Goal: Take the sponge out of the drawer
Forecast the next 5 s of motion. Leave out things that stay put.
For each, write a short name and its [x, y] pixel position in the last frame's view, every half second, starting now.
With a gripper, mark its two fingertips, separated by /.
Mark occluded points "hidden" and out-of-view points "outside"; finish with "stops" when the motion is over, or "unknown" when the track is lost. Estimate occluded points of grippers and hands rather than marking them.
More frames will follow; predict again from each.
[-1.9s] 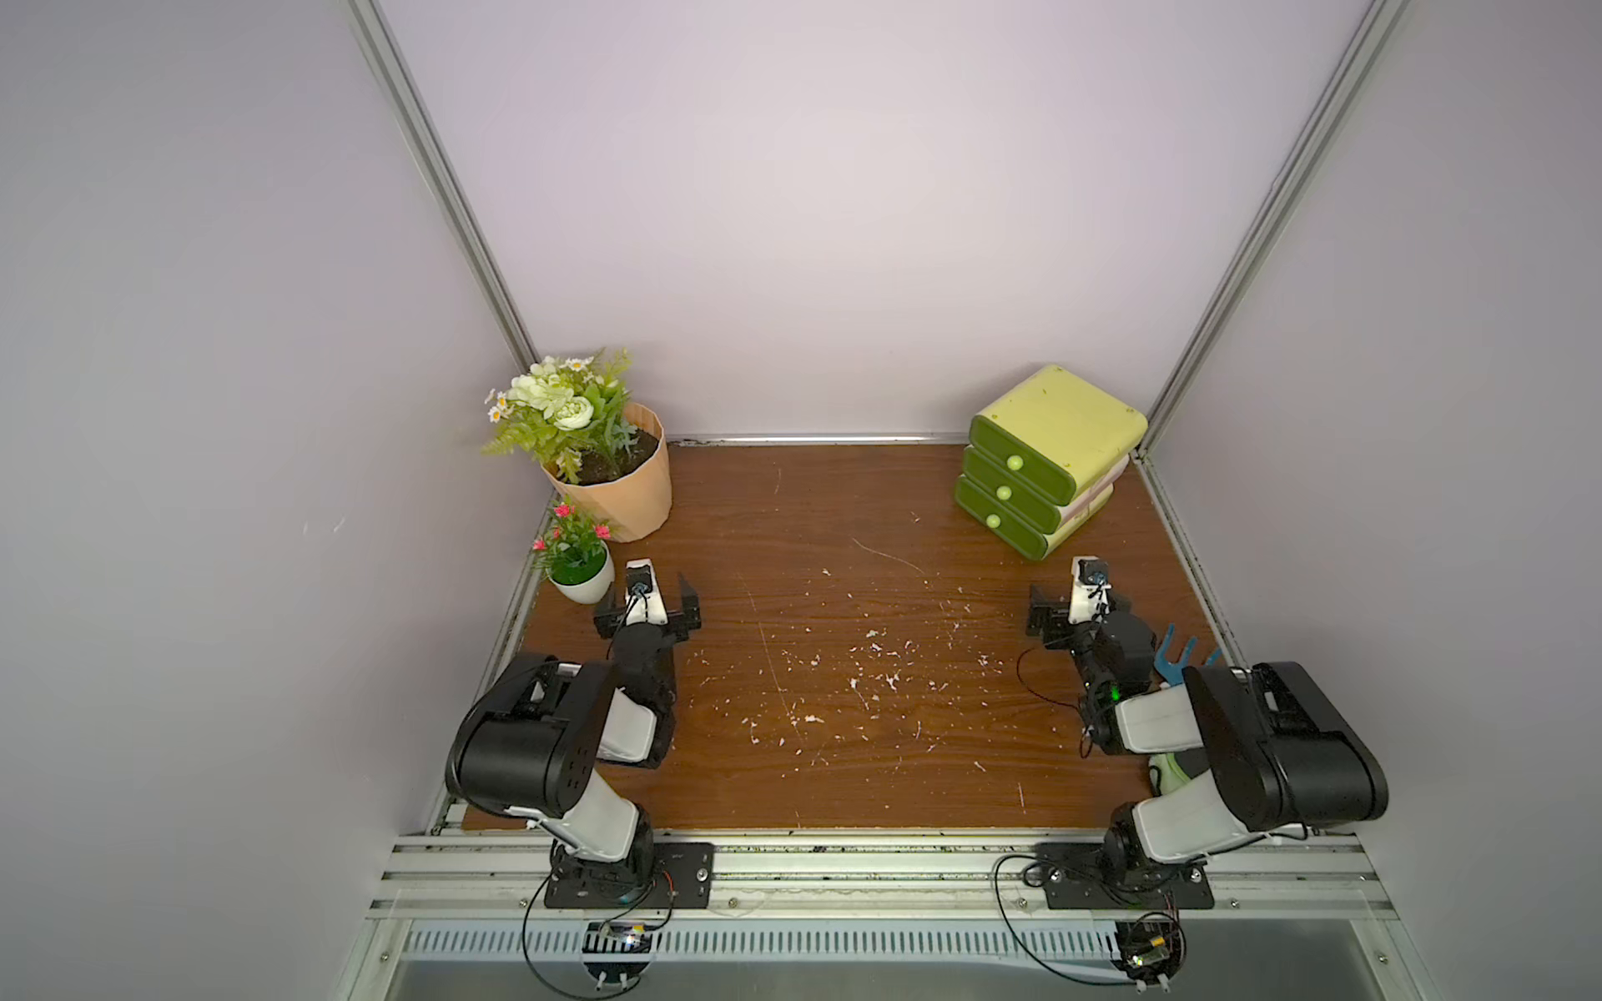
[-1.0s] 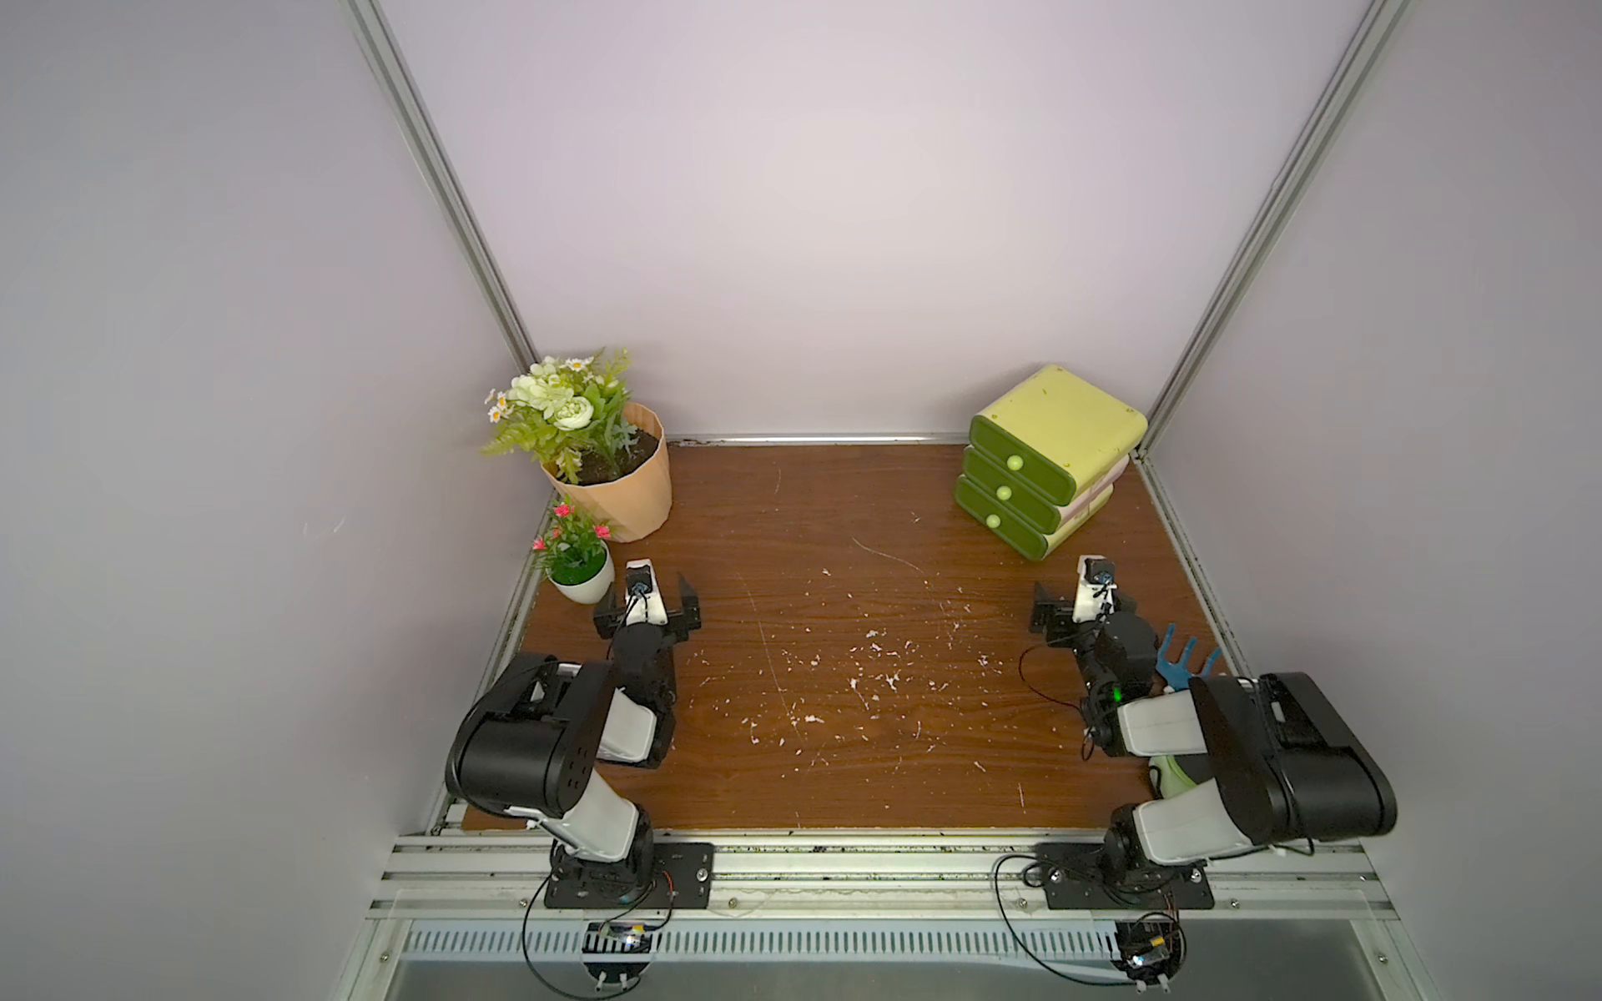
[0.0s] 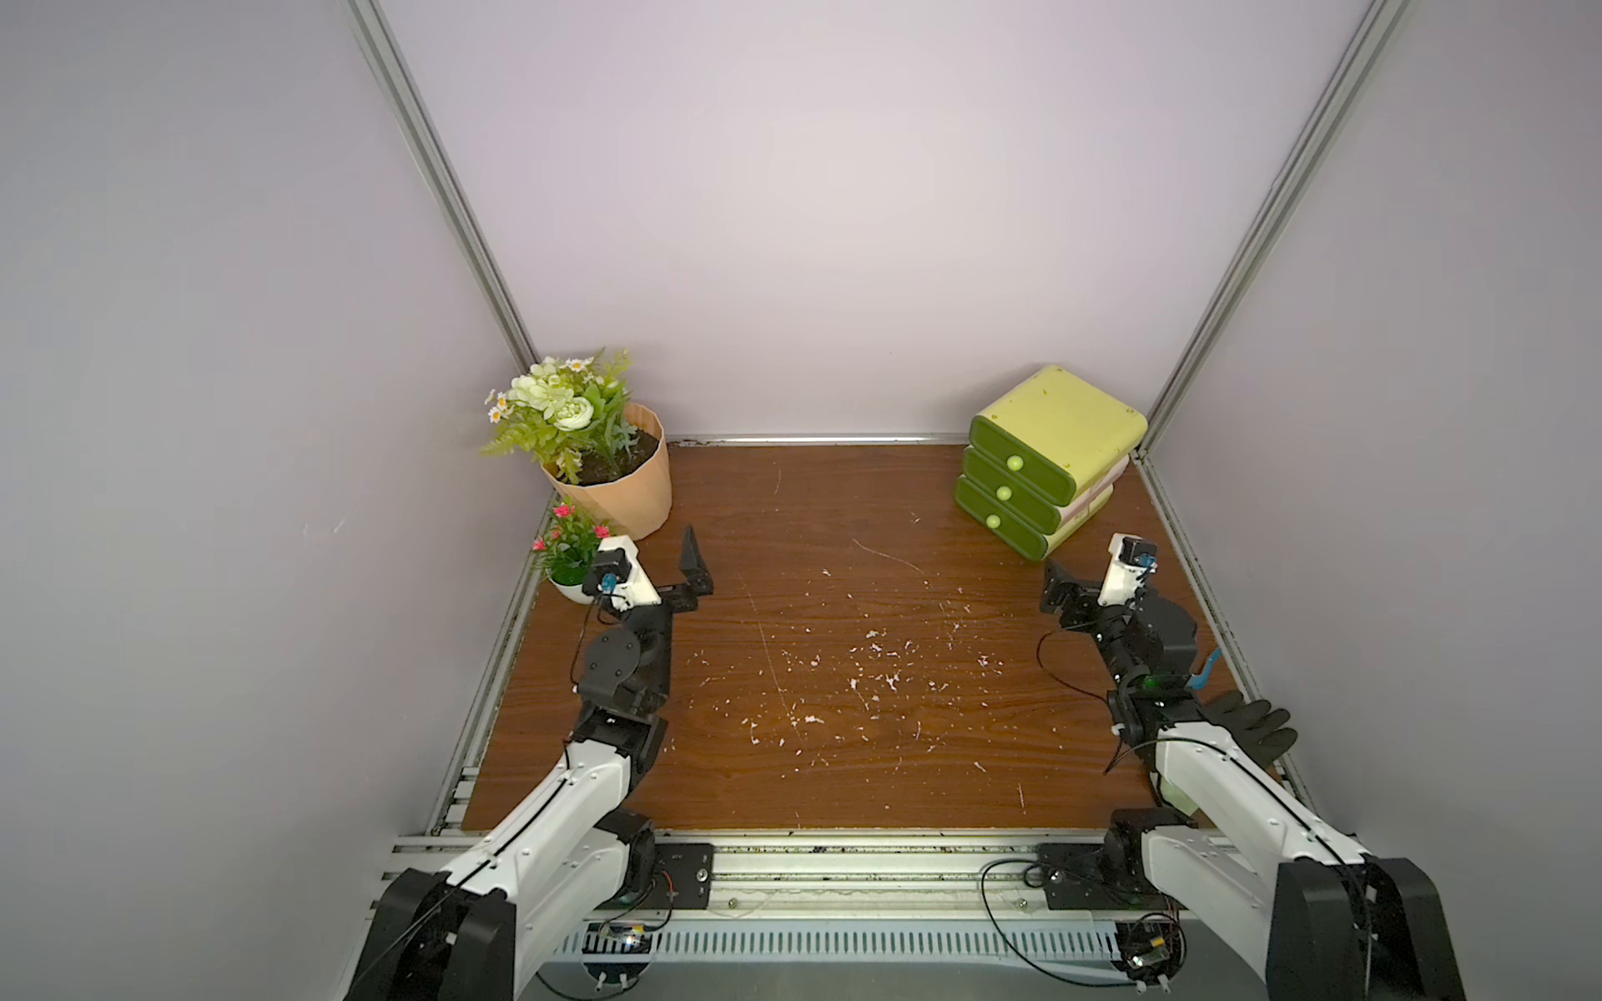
green drawer with knob: [1046, 445] [1046, 445] [1046, 445] [1046, 445] [1046, 445] [1046, 445] [1046, 445] [1046, 445] [1044, 448] [1030, 462] [1015, 479]
robot's left gripper: [623, 536]/[690, 527] [756, 508]/[787, 492] [877, 502]/[892, 480] [951, 500]/[956, 478] [981, 481]/[983, 460] [1001, 481]/[1005, 460] [1010, 473]/[1014, 454] [1012, 469]/[1015, 456] [1014, 468]/[1015, 460] [1000, 482]/[1002, 474] [981, 500]/[983, 492]

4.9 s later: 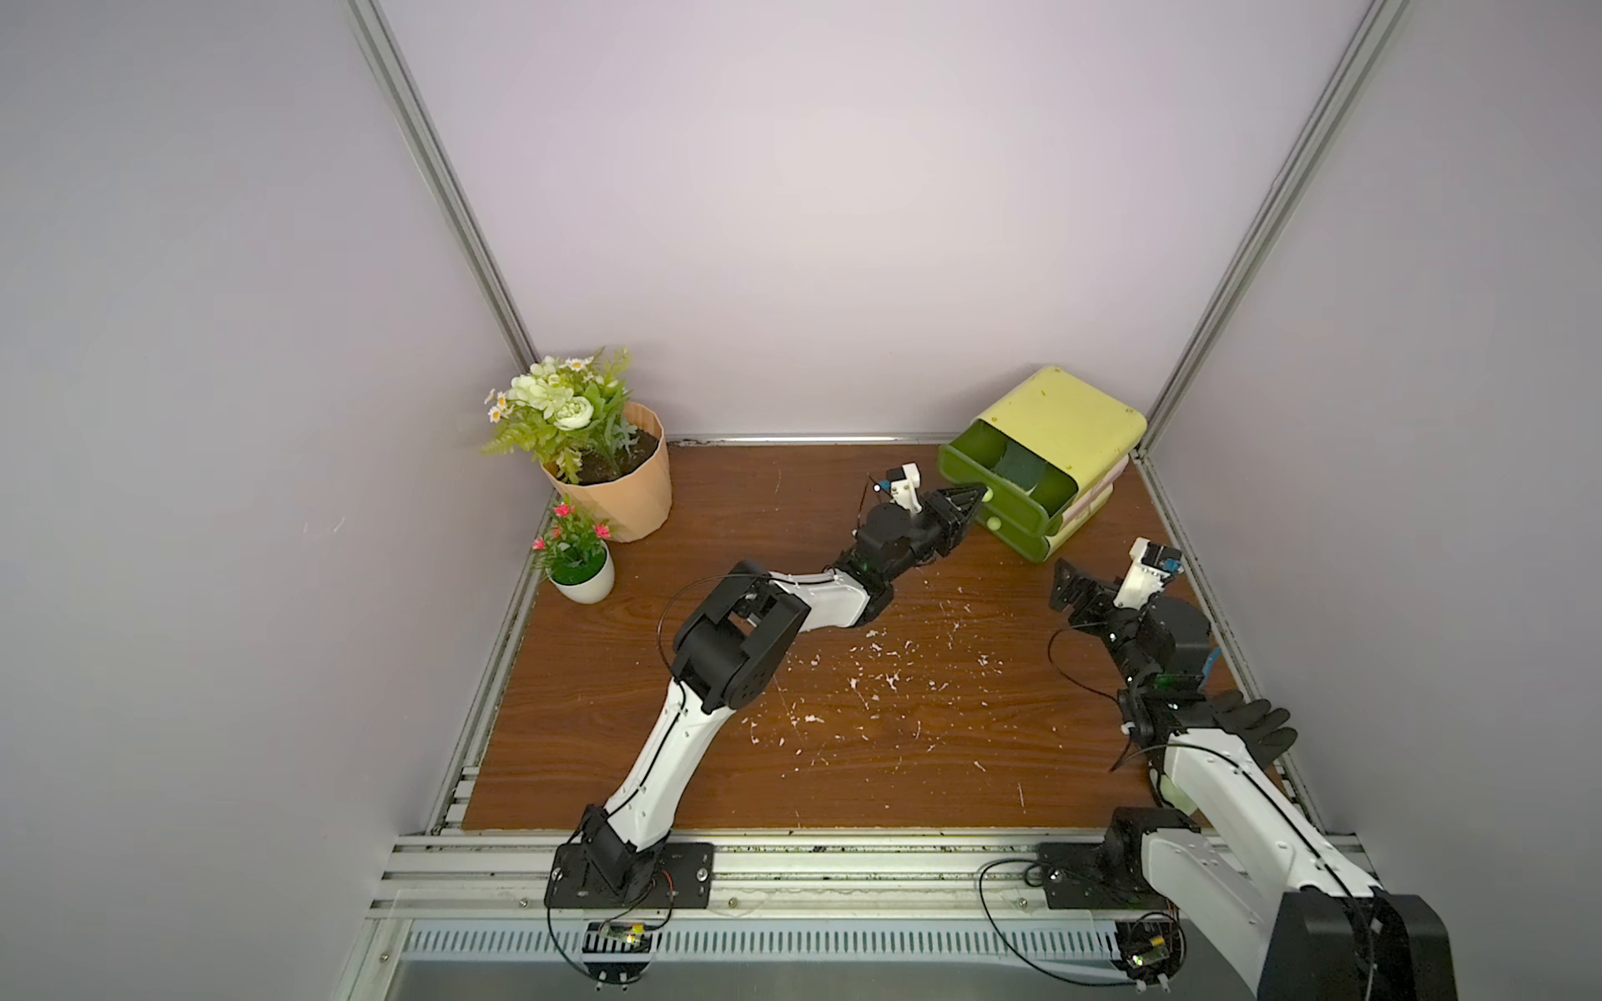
robot's left gripper: [984, 497]/[986, 489] [973, 510]/[974, 502] [967, 518]/[970, 499] [950, 527]/[960, 501] [936, 486]/[981, 473] [977, 417]/[1044, 431] [970, 449]/[1031, 470] [963, 459]/[1023, 482] [903, 481]/[967, 504] [879, 495]/[941, 515] [873, 512]/[931, 533]
robot's right gripper: [1060, 560]/[1114, 576] [1060, 560]/[1114, 576] [1060, 561]/[1114, 577] [1059, 561]/[1114, 577] [1058, 563]/[1113, 579] [1057, 564]/[1111, 580] [1062, 562]/[1116, 579] [1071, 519]/[1124, 535] [1083, 486]/[1127, 498] [1105, 404]/[1165, 424] [1133, 385]/[1177, 413]

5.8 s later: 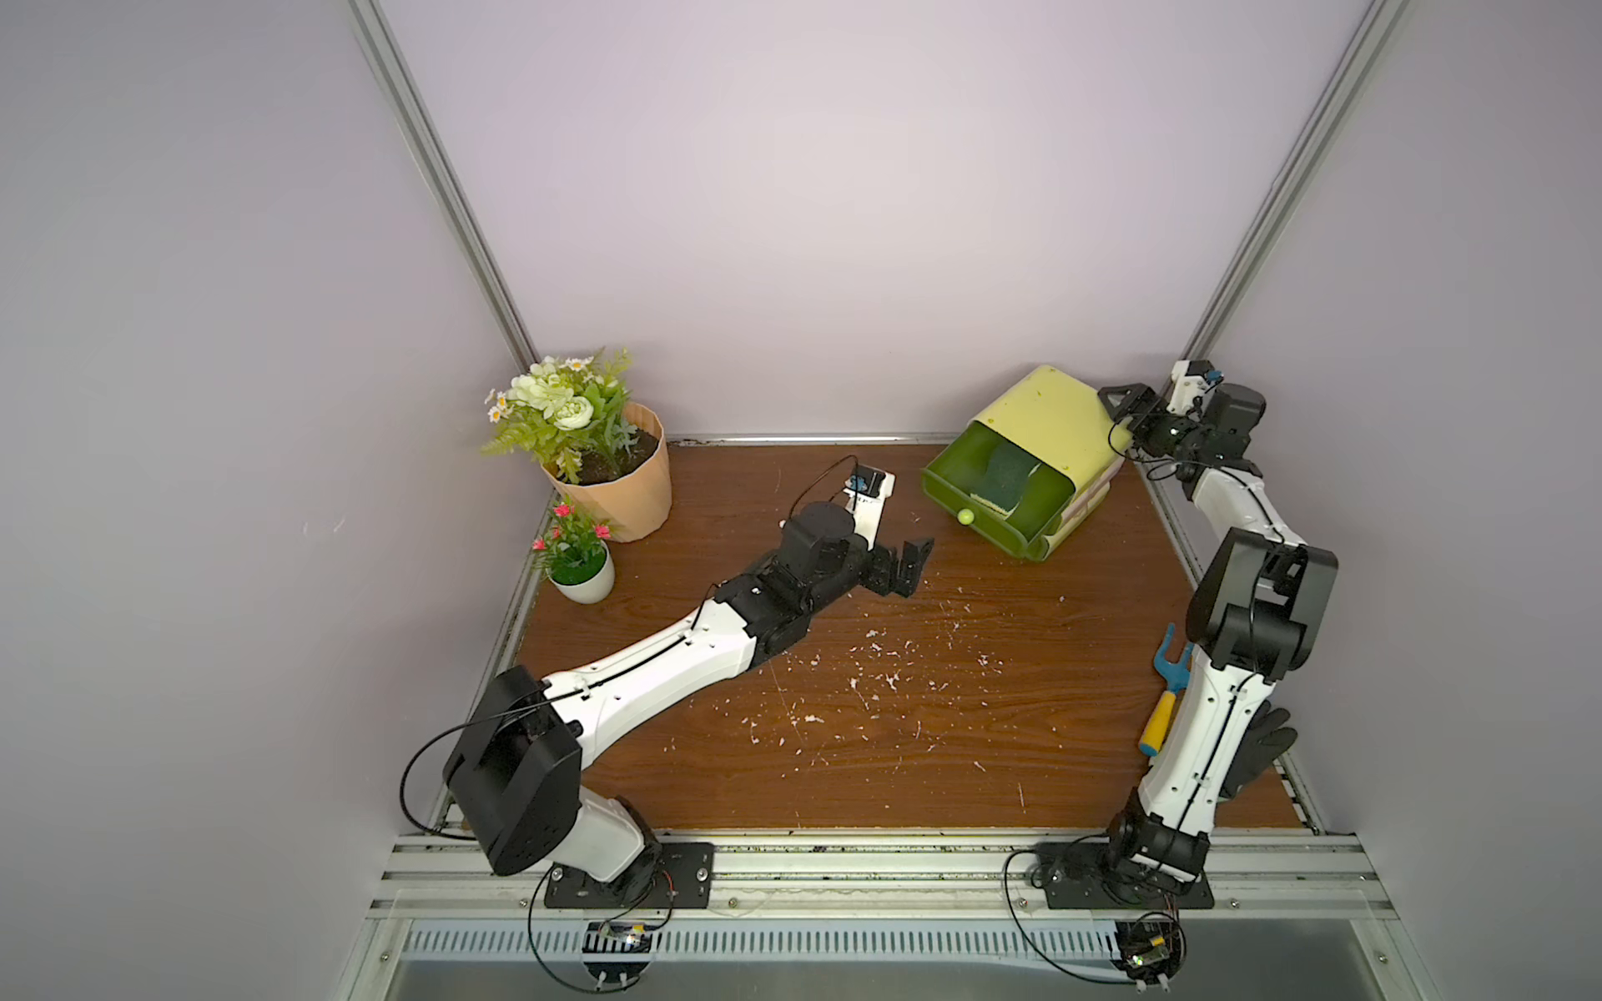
yellow-green drawer cabinet: [1046, 460] [1028, 463] [986, 467] [969, 470] stops
green drawer with knob: [1001, 488] [980, 490] [930, 494] [909, 495] stops
dark green sponge: [1004, 473] [985, 477] [935, 484] [916, 485] [916, 485] hidden hidden [916, 485] stops
robot's left gripper: [874, 516]/[931, 538] [874, 516]/[931, 538] [873, 515]/[930, 537] [883, 475]/[944, 497] [896, 469]/[956, 493] [906, 467]/[961, 491] [897, 475]/[951, 499] [887, 471]/[941, 494] stops
robot's right gripper: [1100, 390]/[1122, 411] [1087, 398]/[1105, 419] [1032, 407]/[1046, 424] [1014, 408]/[1033, 426] [1060, 418]/[1095, 437] [1028, 485]/[1069, 495] [1023, 532]/[1069, 532] [1012, 556]/[1056, 553] [1005, 560]/[1049, 554] stops

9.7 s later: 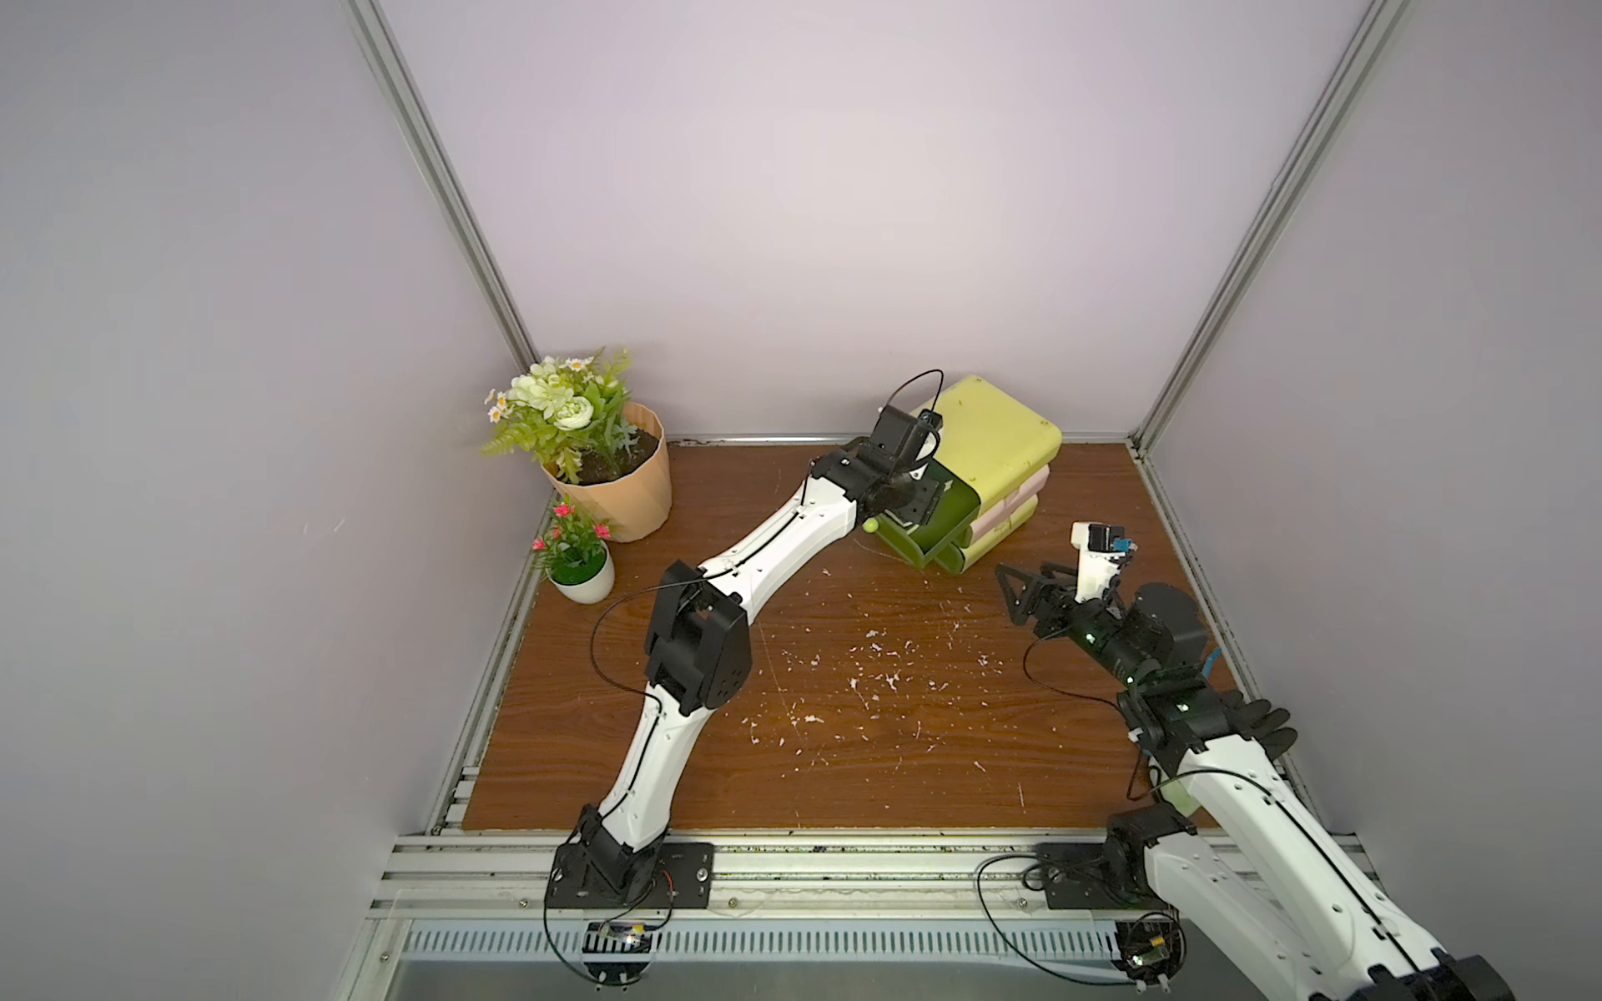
dark green sponge: [919, 485] [919, 481] [919, 476] [901, 445] [842, 494] hidden hidden [731, 603] stops
robot's left gripper: [901, 480]/[936, 495] [899, 477]/[934, 492] [899, 469]/[934, 485] [880, 434]/[920, 447] [818, 492]/[859, 499] [764, 560]/[803, 561] [718, 591]/[755, 586] [714, 598]/[750, 595] [711, 594]/[749, 589] [703, 596]/[757, 589] [735, 545]/[793, 541]

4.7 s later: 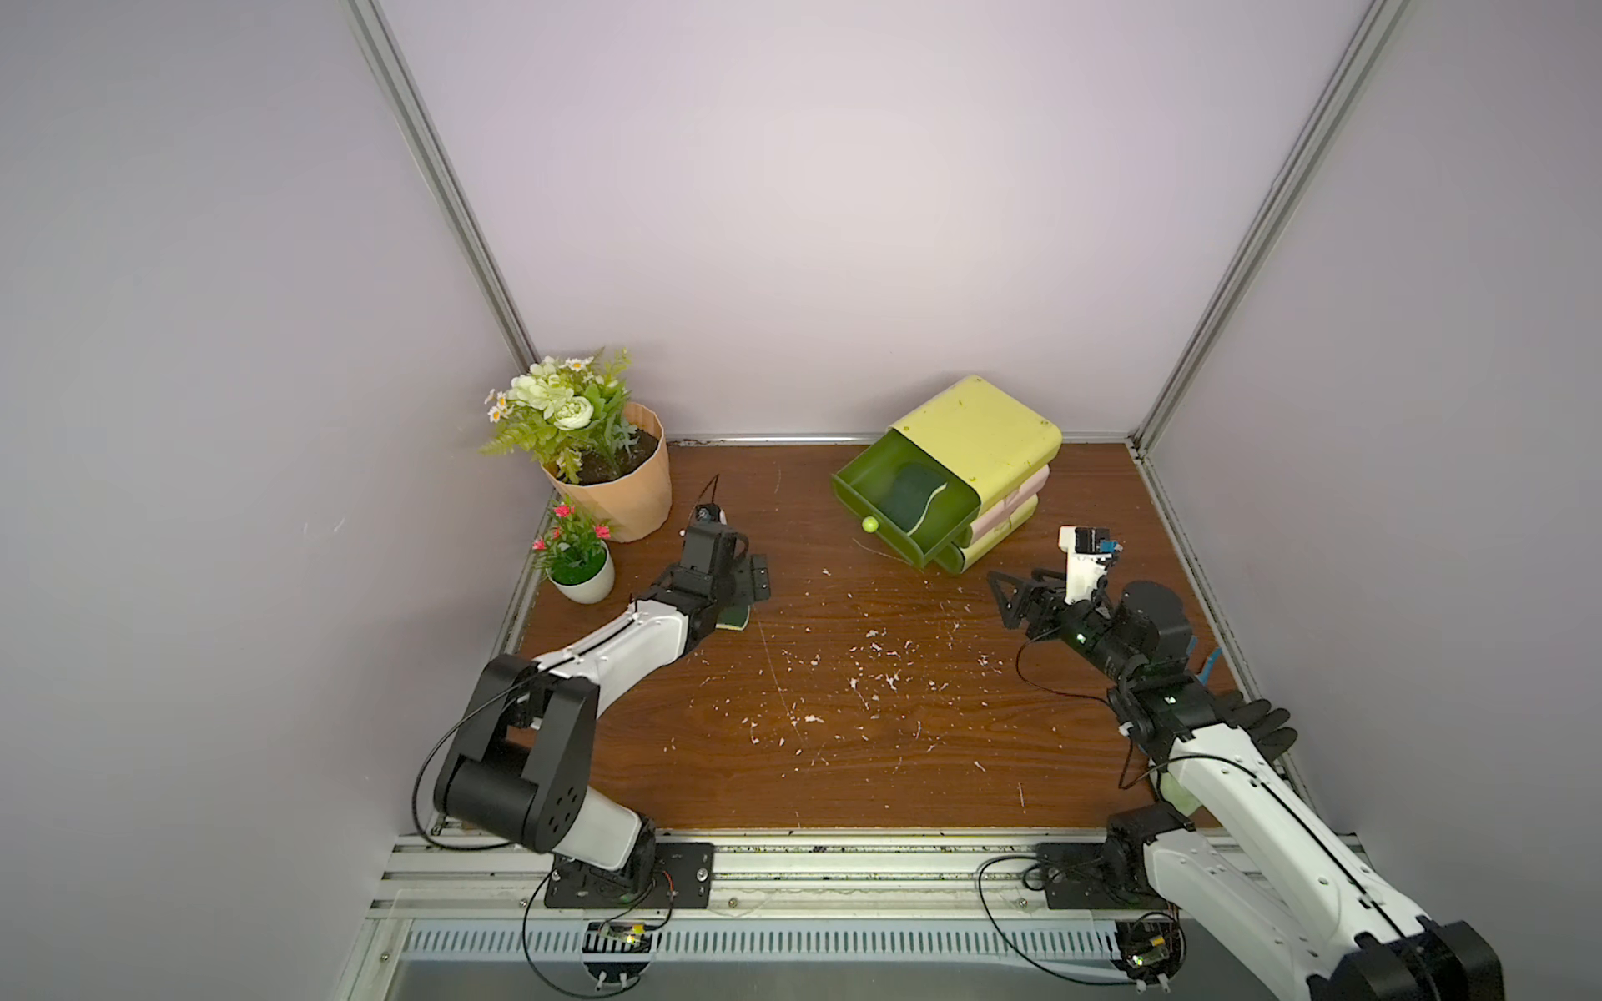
robot's left gripper: [705, 574]/[760, 565] [744, 509]/[805, 507] [816, 472]/[878, 480] [878, 455]/[937, 470] [887, 469]/[942, 490] [888, 475]/[940, 499] [891, 470]/[938, 495] [897, 478]/[936, 499] [908, 477]/[935, 492] [908, 471]/[935, 485] [901, 457]/[928, 471]

